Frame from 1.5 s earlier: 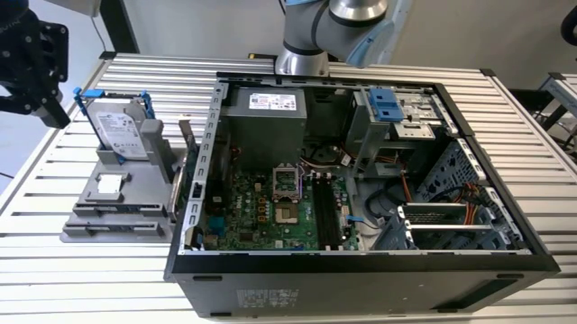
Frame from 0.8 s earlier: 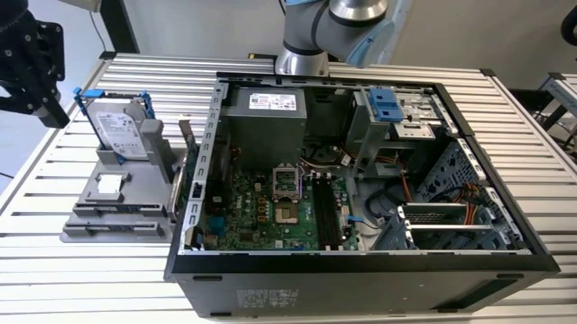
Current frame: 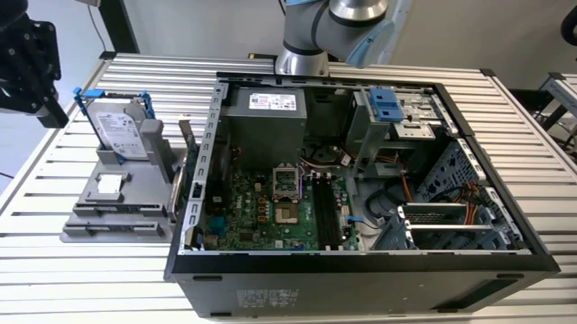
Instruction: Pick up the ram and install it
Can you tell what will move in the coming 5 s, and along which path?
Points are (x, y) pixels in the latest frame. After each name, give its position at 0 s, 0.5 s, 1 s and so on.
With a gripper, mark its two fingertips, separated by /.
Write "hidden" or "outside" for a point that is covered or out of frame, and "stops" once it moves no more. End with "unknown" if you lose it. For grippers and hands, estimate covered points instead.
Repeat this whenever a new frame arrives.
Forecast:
gripper: (58, 122)/(58, 122) (58, 122)/(58, 122) (66, 89)/(35, 142) (66, 89)/(35, 142) (67, 91)/(36, 144) (70, 97)/(41, 150) (74, 103)/(45, 155) (77, 108)/(49, 160) (78, 113)/(50, 165) (80, 118)/(53, 169) (82, 122)/(56, 173)

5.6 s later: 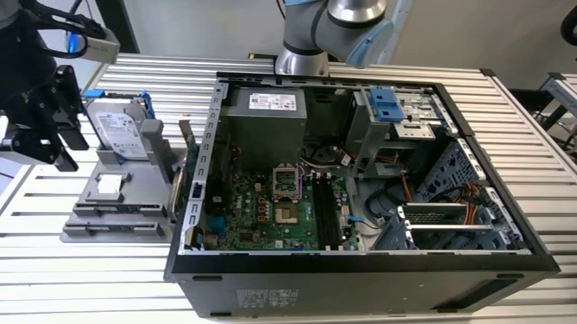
gripper: (83, 128)/(57, 179) (85, 133)/(60, 184) (88, 137)/(63, 188) (90, 140)/(66, 191) (92, 145)/(69, 195) (94, 149)/(72, 199) (96, 154)/(74, 204) (97, 160)/(75, 211) (99, 164)/(78, 215) (100, 169)/(80, 219) (102, 172)/(81, 223)

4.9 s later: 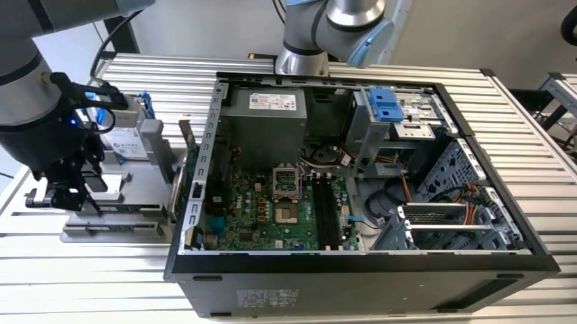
gripper: (102, 172)/(81, 222) (104, 175)/(82, 225) (105, 179)/(83, 229) (107, 188)/(87, 238) (109, 192)/(90, 242) (111, 194)/(90, 244) (112, 196)/(92, 245) (113, 197)/(93, 246) stops

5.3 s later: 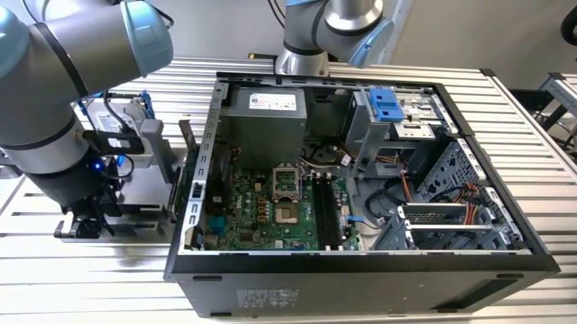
gripper: (116, 199)/(97, 247) (116, 200)/(97, 248) (117, 201)/(97, 249) (111, 224)/(109, 230) (110, 227)/(110, 227) stops

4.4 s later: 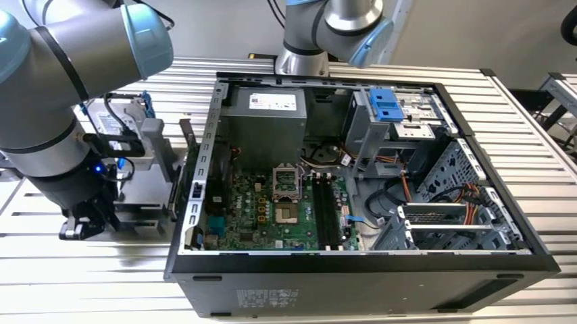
RAM stick: (114, 228) (111, 224) (109, 222) (106, 219) (105, 216) (102, 212) (100, 209) (97, 205) (96, 203) (94, 200) (91, 197)
gripper: (110, 227)/(110, 227) (109, 225)/(109, 225) (106, 222)/(106, 222) (105, 220)/(105, 220) (103, 217)/(103, 217) (100, 214)/(100, 214) (97, 210)/(97, 210) (95, 207)/(95, 207) (93, 204)/(93, 204) (91, 201)/(91, 201) (88, 198)/(88, 198)

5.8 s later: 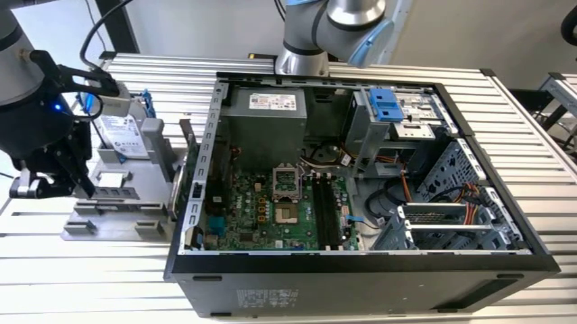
RAM stick: (87, 191) (85, 186) (82, 182) (79, 178) (76, 175) (73, 172) (70, 168) (68, 165) (65, 162) (63, 158) (61, 156)
gripper: (84, 192)/(84, 192) (81, 187)/(81, 187) (78, 183)/(78, 183) (75, 179)/(75, 179) (72, 175)/(72, 175) (69, 172)/(69, 172) (67, 168)/(67, 168) (65, 165)/(65, 165) (63, 162)/(63, 162) (60, 158)/(60, 158) (57, 155)/(57, 155)

